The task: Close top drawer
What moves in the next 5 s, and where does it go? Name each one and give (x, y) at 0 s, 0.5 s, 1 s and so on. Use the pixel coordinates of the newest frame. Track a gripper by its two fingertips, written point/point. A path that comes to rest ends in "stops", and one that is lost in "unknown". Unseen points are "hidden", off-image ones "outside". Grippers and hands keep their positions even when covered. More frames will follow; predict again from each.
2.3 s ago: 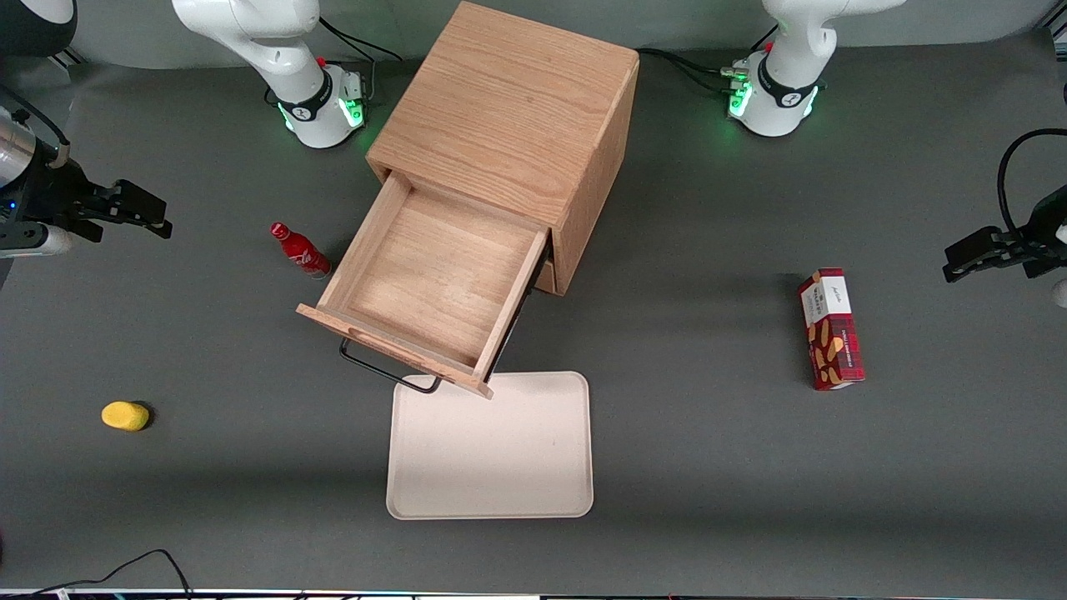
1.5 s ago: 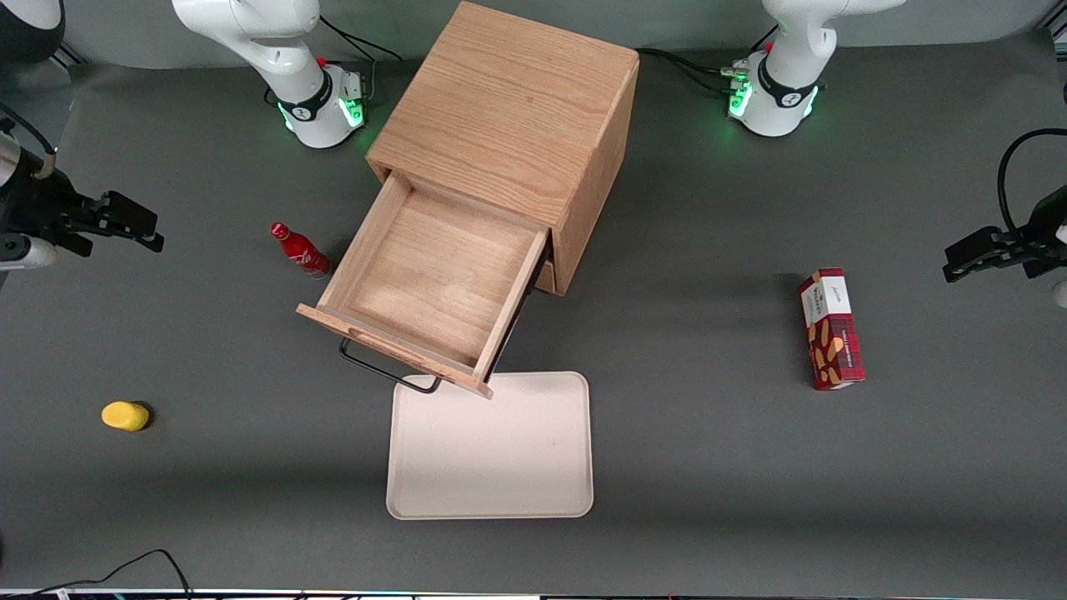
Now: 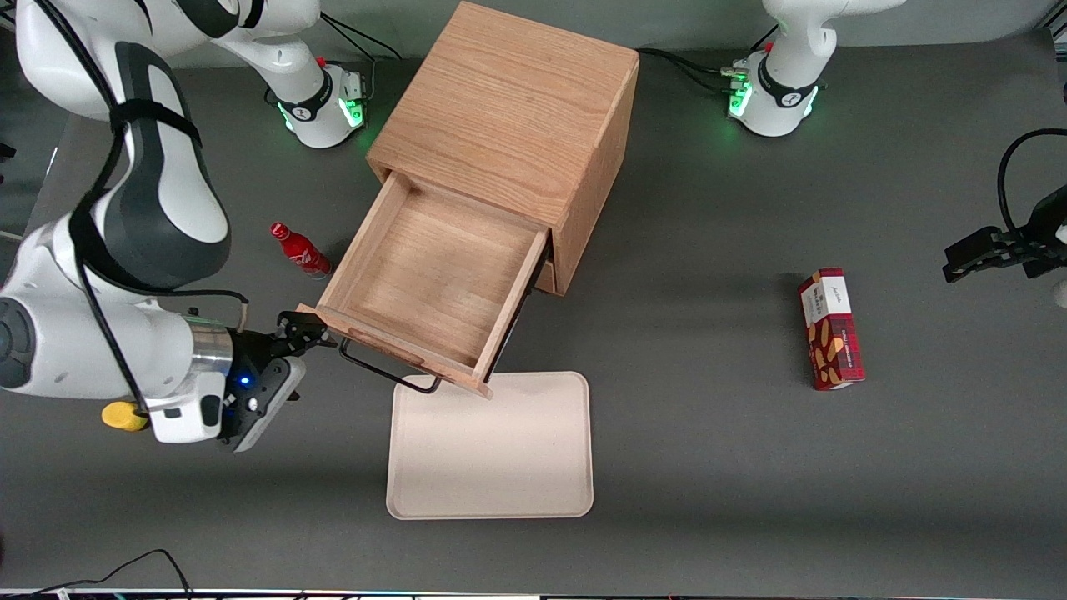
wooden top drawer: (433, 280) (433, 280) (433, 280) (433, 280) (433, 280) (433, 280) (434, 279) (436, 275) (442, 264) (451, 249) (460, 232)
gripper: (296, 392)/(332, 344) (313, 401)/(345, 354) (338, 401)/(369, 353) (346, 407)/(375, 361) (350, 408)/(379, 364) (354, 410)/(382, 366) (359, 410)/(387, 367) (367, 406)/(396, 362) (371, 390)/(400, 346) (380, 368)/(408, 324) (393, 348)/(419, 303)

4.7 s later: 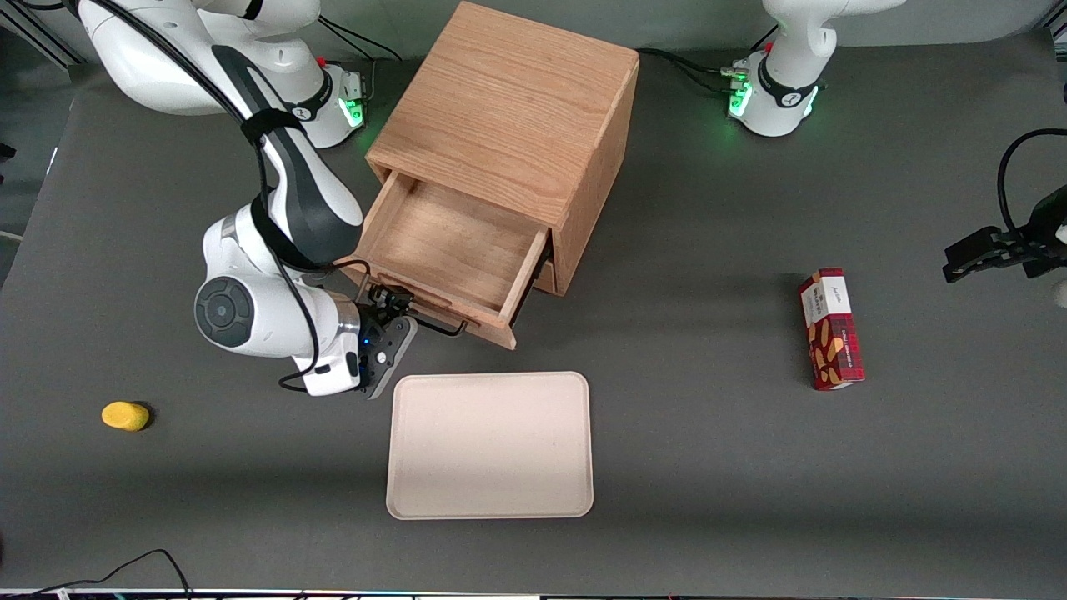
wooden top drawer: (455, 240) (464, 223) (475, 204) (484, 188) (491, 174) stops
gripper: (387, 358)/(413, 313) (400, 338)/(425, 292) (416, 318)/(439, 272) (431, 300)/(453, 253) (439, 285)/(459, 239) (444, 277)/(464, 231) (443, 277)/(464, 230) (443, 276)/(464, 230) (442, 274)/(463, 228) (442, 264)/(463, 217) (438, 247)/(458, 197)

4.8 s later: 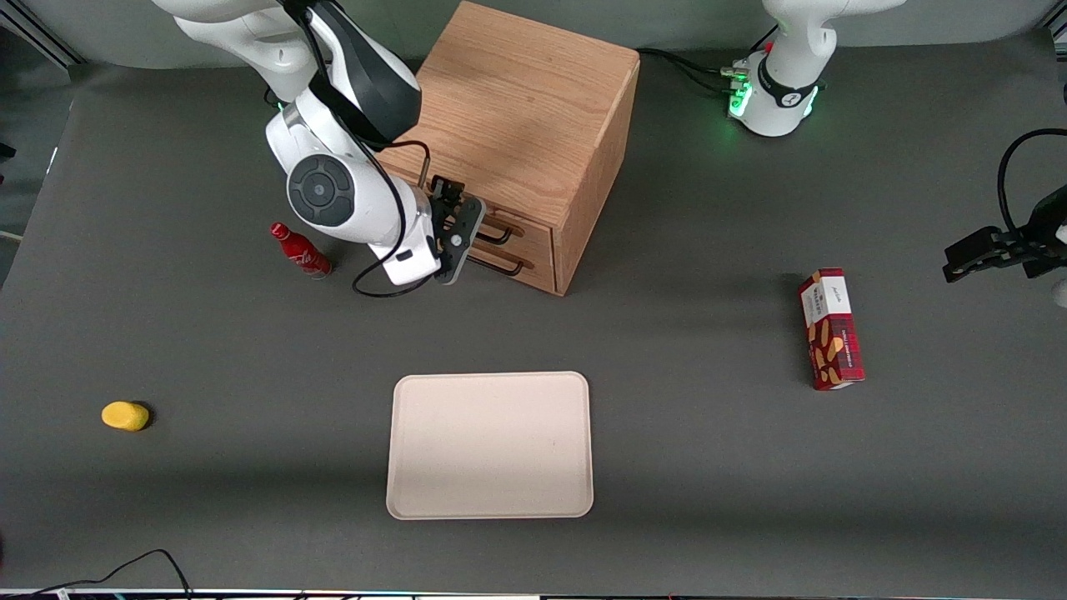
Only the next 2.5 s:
gripper: (440, 255)/(460, 206) (421, 242)/(443, 190) (357, 254)/(388, 201) (242, 270)/(288, 228) (111, 267)/(177, 244) (74, 251)/(143, 242)

